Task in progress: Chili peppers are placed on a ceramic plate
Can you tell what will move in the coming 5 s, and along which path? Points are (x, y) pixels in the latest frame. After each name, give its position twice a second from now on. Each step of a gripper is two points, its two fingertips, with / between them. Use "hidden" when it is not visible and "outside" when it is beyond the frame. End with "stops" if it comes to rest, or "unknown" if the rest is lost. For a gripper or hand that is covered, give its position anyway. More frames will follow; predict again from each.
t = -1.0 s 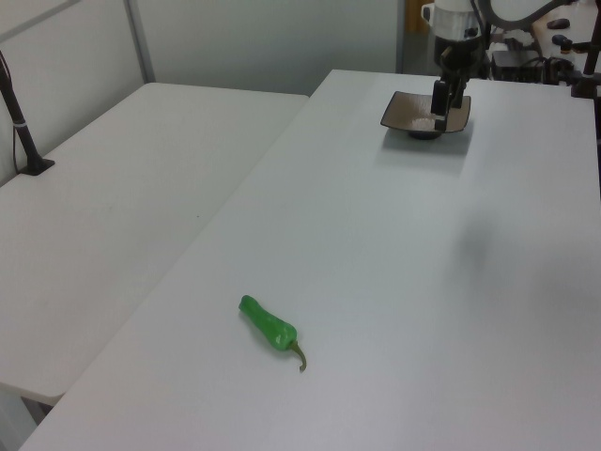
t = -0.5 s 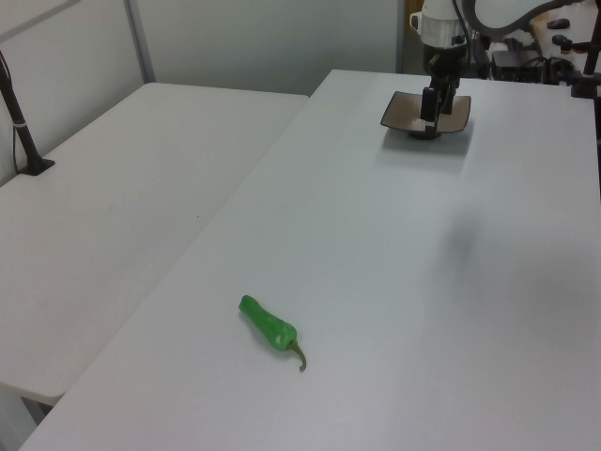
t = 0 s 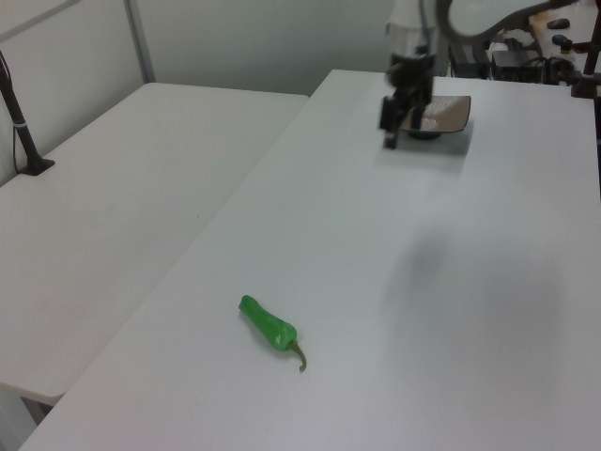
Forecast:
green chili pepper: (271, 326) (271, 326) (271, 326) (271, 326) (266, 331) (260, 320) (280, 272) (347, 204) (388, 124) (416, 93) (424, 109)
gripper: (421, 126)/(399, 144) (340, 208)/(306, 219) (294, 266)/(254, 270) (286, 309)/(247, 316) (272, 331)/(245, 337) (264, 327)/(246, 331) (281, 273)/(265, 280) (340, 218)/(330, 229) (388, 121)/(383, 131) (418, 88)/(413, 96) (426, 93)/(418, 99)

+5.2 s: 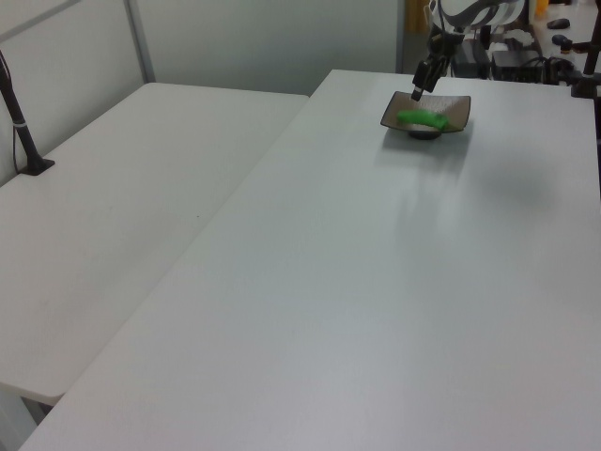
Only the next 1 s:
green chili pepper: (425, 119) (437, 112) (437, 111)
gripper: (428, 92)/(416, 100) (433, 85)/(414, 92) (445, 74)/(433, 90)

